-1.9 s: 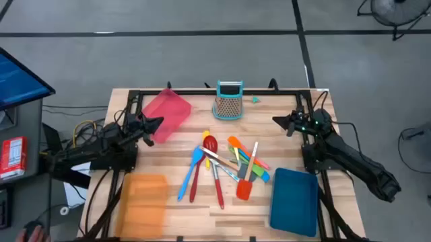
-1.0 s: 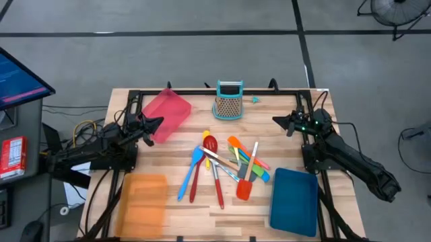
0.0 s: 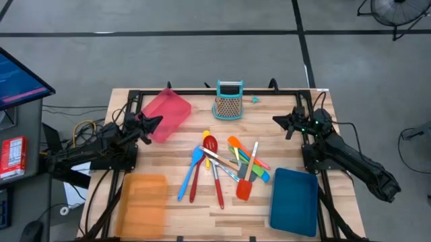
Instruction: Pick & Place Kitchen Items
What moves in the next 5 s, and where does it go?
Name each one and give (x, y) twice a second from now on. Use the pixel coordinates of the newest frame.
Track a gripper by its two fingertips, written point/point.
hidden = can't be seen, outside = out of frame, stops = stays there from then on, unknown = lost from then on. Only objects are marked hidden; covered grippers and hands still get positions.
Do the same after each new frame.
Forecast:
red spatula with wooden handle: (247, 176) (247, 176) (247, 176) (247, 176) (247, 176) (247, 176) (247, 176) (247, 176) (247, 176) (254, 176) (262, 163)
robot's left gripper: (163, 117)/(163, 117) (154, 111)/(154, 111) (147, 107)/(147, 107) (149, 111)/(148, 111) (157, 115)/(157, 115) (159, 116)/(159, 116) (161, 118)/(161, 118) (167, 124)/(167, 124) stops
robot's right gripper: (272, 117)/(272, 117) (273, 115)/(273, 115) (275, 109)/(275, 109) (284, 95)/(284, 95) (270, 107)/(270, 107) (267, 137)/(270, 136) (247, 147)/(258, 145) (249, 147)/(260, 145) (249, 151)/(257, 150) (249, 150)/(251, 150) (248, 136)/(250, 136)

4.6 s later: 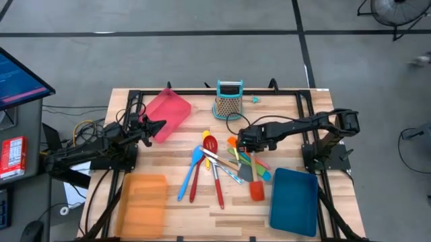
red spatula with wooden handle: (255, 176) (263, 159) (271, 143) (269, 116) (271, 78) (281, 97) (290, 149) (297, 186) (288, 196) (291, 202) (291, 203)
robot's right gripper: (248, 149)/(250, 149) (249, 129)/(250, 129) (278, 109)/(275, 107) (271, 92)/(269, 90) (290, 60)/(291, 61) (292, 70)/(293, 70) (281, 127)/(283, 127) (286, 158)/(289, 157) (279, 167)/(282, 166) (281, 174)/(284, 173) (281, 175)/(284, 174)

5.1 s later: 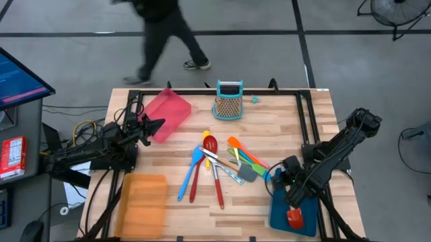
orange silicone spatula: (243, 150) (243, 150) (243, 150) (243, 150) (243, 150) (243, 150) (244, 149) (244, 149) (246, 145) (251, 130) (257, 114)
robot's right gripper: (281, 175)/(285, 174) (282, 176)/(288, 174) (276, 153)/(285, 148) (254, 139)/(260, 131) (242, 153)/(247, 144) (239, 149)/(243, 140) (241, 152)/(245, 143) (240, 150)/(242, 145) (241, 148)/(241, 147) (237, 134)/(238, 133) (254, 112)/(254, 111)

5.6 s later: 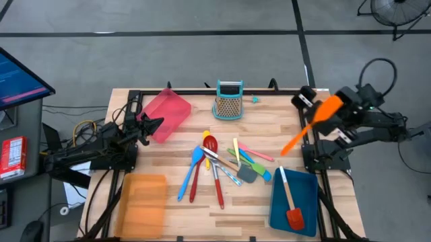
orange silicone spatula: (315, 121) (291, 125) (282, 139) (284, 160) (289, 175) (294, 188) (296, 192) stops
robot's right gripper: (313, 125)/(311, 123) (303, 124)/(301, 122) (267, 139)/(267, 138) (278, 158)/(279, 158) (285, 178)/(287, 177) (294, 189)/(296, 188) (297, 190)/(298, 189) (297, 188)/(300, 187) (290, 185)/(300, 182) (288, 181)/(296, 177) (285, 177)/(293, 172)

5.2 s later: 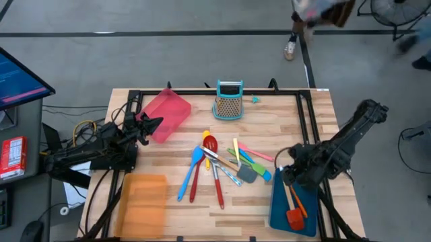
pink silicone spatula: (253, 151) (253, 151) (253, 151) (253, 151) (253, 151) (253, 151) (253, 150) (253, 149) (253, 141) (252, 135) (256, 130)
robot's right gripper: (281, 172)/(290, 167) (266, 155)/(273, 149) (254, 159)/(259, 151) (252, 157)/(256, 149) (256, 156)/(260, 148) (257, 158)/(261, 151) (260, 156)/(262, 152) (259, 152)/(260, 151) (256, 145)/(257, 144) (256, 141)/(257, 140) (249, 136)/(249, 135)

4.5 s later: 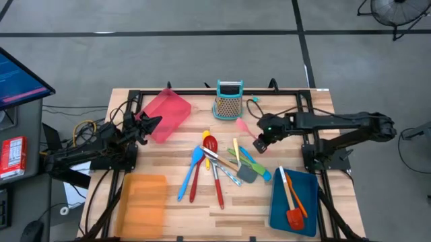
pink silicone spatula: (252, 135) (256, 130) (260, 125) (261, 139) (277, 161) (286, 166) (290, 177) (289, 189) (291, 192) stops
robot's right gripper: (256, 141)/(257, 140) (249, 136)/(249, 135) (264, 128)/(263, 126) (270, 158)/(269, 157) (285, 172)/(286, 171) (292, 173)/(292, 173) (296, 184)/(298, 184) (294, 198)/(296, 197) (296, 201)/(298, 200) (292, 203)/(299, 199) (272, 171)/(277, 167)

